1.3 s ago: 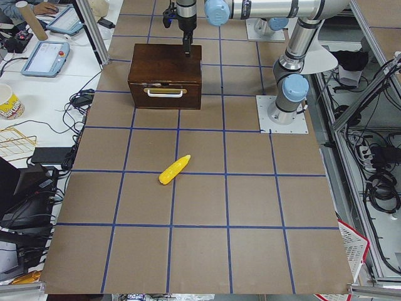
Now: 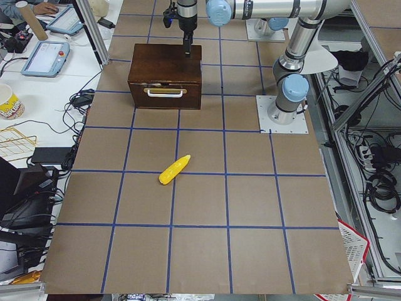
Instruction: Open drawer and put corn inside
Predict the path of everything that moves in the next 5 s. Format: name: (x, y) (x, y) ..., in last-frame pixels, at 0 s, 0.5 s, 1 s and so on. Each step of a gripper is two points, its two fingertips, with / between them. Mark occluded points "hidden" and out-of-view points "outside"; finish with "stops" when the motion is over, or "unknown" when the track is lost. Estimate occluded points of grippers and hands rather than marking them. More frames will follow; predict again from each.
robot's left gripper: (188, 57)/(190, 44) (188, 57)/(190, 44) (187, 58)/(189, 45) (182, 67)/(182, 53) (175, 77)/(176, 62) (168, 96)/(170, 79) (161, 105)/(164, 88) (159, 108)/(161, 91) (159, 107)/(161, 90) (161, 110)/(162, 93) (161, 112)/(163, 95)

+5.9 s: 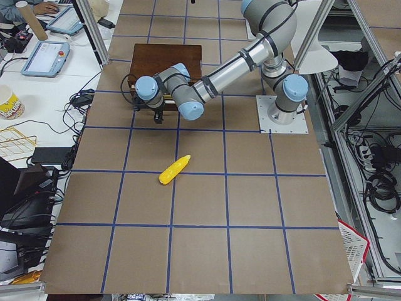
wooden drawer with white handle: (165, 95) (164, 98) (164, 101) (164, 103) stops
robot's left gripper: (161, 120)/(162, 103) (161, 124)/(162, 107) (161, 129)/(161, 112) (161, 132)/(161, 115) (162, 134)/(161, 116) (162, 135)/(161, 117) (160, 132)/(159, 113) (162, 144)/(157, 125) (170, 164)/(161, 148) (175, 174)/(165, 160) (176, 178)/(165, 165)

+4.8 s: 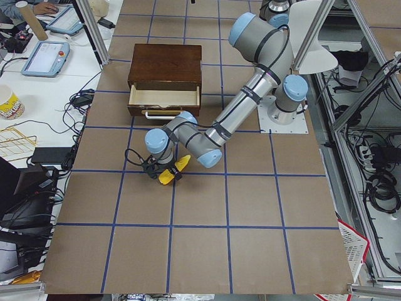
yellow corn cob: (174, 170) (173, 170) (171, 166) (166, 153) (161, 130) (156, 108) (156, 100) (159, 98) (161, 97) (161, 100) (161, 101)
robot's left gripper: (177, 177)/(166, 163) (173, 179)/(165, 169) (169, 176)/(164, 170) (162, 162)/(159, 156) (157, 140)/(155, 135) (149, 112)/(149, 107) (147, 97)/(148, 92) (152, 98)/(153, 93) (154, 101)/(155, 96) (155, 103)/(157, 93) (153, 96)/(157, 82)

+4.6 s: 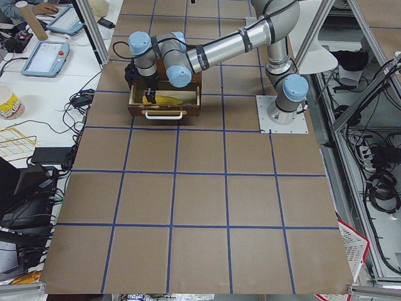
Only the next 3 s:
robot's left gripper: (154, 102)/(157, 90) (152, 92)/(156, 77) (155, 72)/(159, 58) (167, 61)/(167, 48) (179, 59)/(181, 47) (185, 58)/(186, 45) (187, 57)/(188, 45)

